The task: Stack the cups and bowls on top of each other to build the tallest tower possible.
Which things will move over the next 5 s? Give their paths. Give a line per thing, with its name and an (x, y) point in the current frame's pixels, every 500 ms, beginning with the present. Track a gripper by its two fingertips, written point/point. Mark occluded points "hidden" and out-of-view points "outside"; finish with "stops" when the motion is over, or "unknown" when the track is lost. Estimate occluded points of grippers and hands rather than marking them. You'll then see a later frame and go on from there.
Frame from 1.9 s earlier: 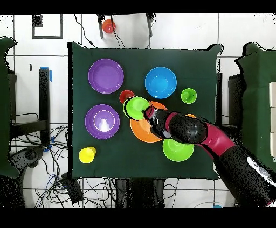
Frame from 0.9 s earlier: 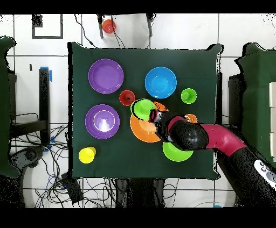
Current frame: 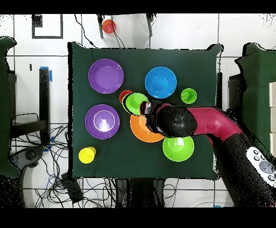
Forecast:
small green bowl: (137, 104) (126, 85) (132, 76) (137, 72) (139, 77) (140, 84) (144, 92) (149, 90) (148, 87) (145, 82) (142, 86)
gripper: (147, 104)/(147, 104) (137, 89)/(137, 89) (141, 76)/(141, 76) (146, 73)/(146, 73) (148, 79)/(148, 79) (148, 86)/(148, 86) (152, 94)/(152, 94) (159, 93)/(159, 93) (158, 90)/(158, 90) (154, 84)/(154, 84) (150, 89)/(150, 89)

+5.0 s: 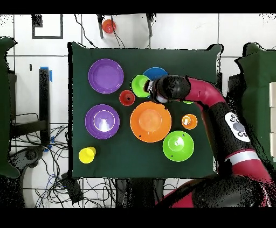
small green bowl: (142, 86) (136, 94) (133, 97) (142, 93) (151, 92) (152, 92) (152, 90) (154, 84) (159, 77) (164, 72) (167, 67)
blue bowl: (156, 82) (160, 79) (160, 79) (160, 79) (160, 79) (160, 79) (160, 80) (161, 82) (159, 81) (162, 75) (166, 69)
red cup: (127, 98) (122, 104) (121, 105) (123, 108) (126, 113) stops
gripper: (150, 89)/(150, 89) (144, 96)/(144, 96) (141, 101)/(141, 101) (147, 97)/(147, 97) (159, 97)/(159, 97) (159, 97)/(159, 97) (159, 95)/(159, 95) (160, 88)/(160, 88) (165, 81)/(165, 81) (169, 76)/(169, 76) (173, 70)/(173, 70)

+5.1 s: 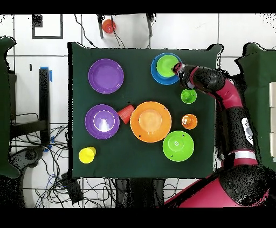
small green bowl: (168, 66) (169, 62) (163, 61) (151, 62) (150, 64) (152, 65) (153, 66) (152, 70) (154, 68) (156, 65) (153, 63)
blue bowl: (167, 68) (168, 65) (165, 63) (153, 66) (151, 66) (153, 66) (154, 67) (154, 68) (154, 67) (154, 67) (151, 64)
gripper: (173, 70)/(173, 70) (174, 67)/(174, 67) (170, 64)/(170, 64) (157, 66)/(157, 66) (157, 68)/(157, 68) (160, 69)/(160, 69) (160, 71)/(160, 71) (158, 76)/(158, 76) (159, 74)/(159, 74) (158, 72)/(158, 72) (153, 70)/(153, 70)

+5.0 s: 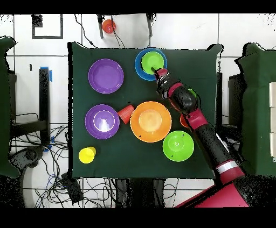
small green bowl: (153, 63) (136, 68) (127, 74) (120, 79) (121, 77) (134, 71) (145, 70) (151, 73) (154, 73) (157, 74) (159, 72)
blue bowl: (151, 64) (143, 65) (138, 66) (144, 58) (145, 56) (152, 50) (154, 45) (152, 48) (157, 55) (160, 57) (165, 56)
purple bowl: (106, 76) (106, 76) (101, 77) (92, 79) stops
large orange bowl: (151, 122) (151, 122) (146, 124) (142, 126) stops
gripper: (153, 70)/(153, 70) (139, 73)/(139, 73) (125, 84)/(125, 84) (123, 86)/(123, 86) (126, 83)/(126, 83) (140, 75)/(140, 75) (150, 77)/(150, 77) (156, 79)/(156, 79) (161, 78)/(161, 78) (162, 80)/(162, 80) (160, 78)/(165, 83)

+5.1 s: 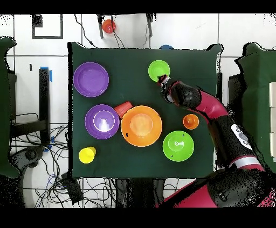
gripper: (160, 78)/(165, 83) (160, 79)/(165, 83) (160, 78)/(166, 83) (161, 82)/(168, 85) (164, 83)/(171, 86) (164, 83)/(171, 86) (166, 80)/(172, 83) (171, 76)/(177, 80) (170, 72)/(177, 76) (170, 75)/(177, 79) (169, 83)/(176, 86)

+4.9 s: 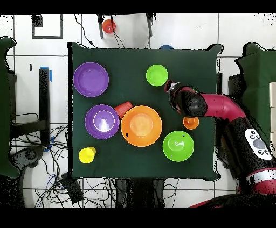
green cup: hidden (189, 96) (190, 96) (193, 96) (194, 98) (194, 100) (194, 100) (194, 101) hidden hidden hidden
gripper: (169, 80)/(176, 83) (167, 88)/(175, 91) (169, 89)/(177, 91) (174, 87)/(181, 90) (176, 88)/(184, 90) stops

